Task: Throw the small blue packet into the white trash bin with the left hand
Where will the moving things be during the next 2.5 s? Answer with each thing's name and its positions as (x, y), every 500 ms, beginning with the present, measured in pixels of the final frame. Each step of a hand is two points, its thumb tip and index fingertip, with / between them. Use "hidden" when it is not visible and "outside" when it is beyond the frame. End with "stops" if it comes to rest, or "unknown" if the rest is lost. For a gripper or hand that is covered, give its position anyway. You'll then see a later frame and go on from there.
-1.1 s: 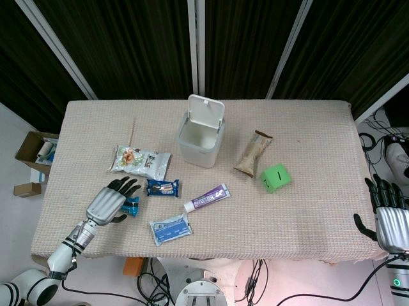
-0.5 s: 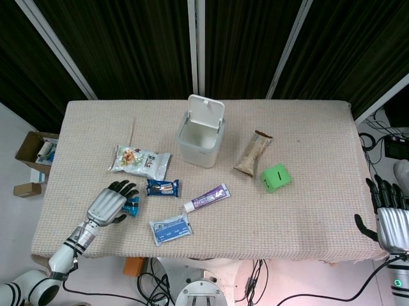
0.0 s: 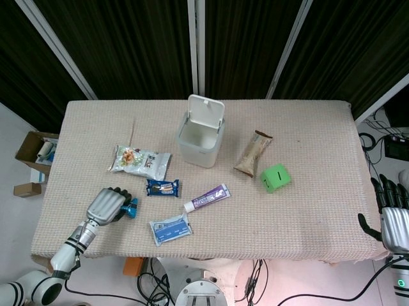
small blue packet: (126, 207) (123, 193) (146, 147) (189, 130) (203, 133) (198, 144)
left robot hand: (125, 210)/(130, 200) (123, 197)/(129, 188) (146, 153)/(147, 137) (189, 133)/(193, 121) (203, 135)/(213, 111) (175, 149)/(184, 106)
right robot hand: (360, 214)/(373, 178) (360, 215)/(373, 179) (359, 214)/(371, 178) (362, 213)/(375, 177) (367, 213)/(381, 177) (368, 213)/(382, 177)

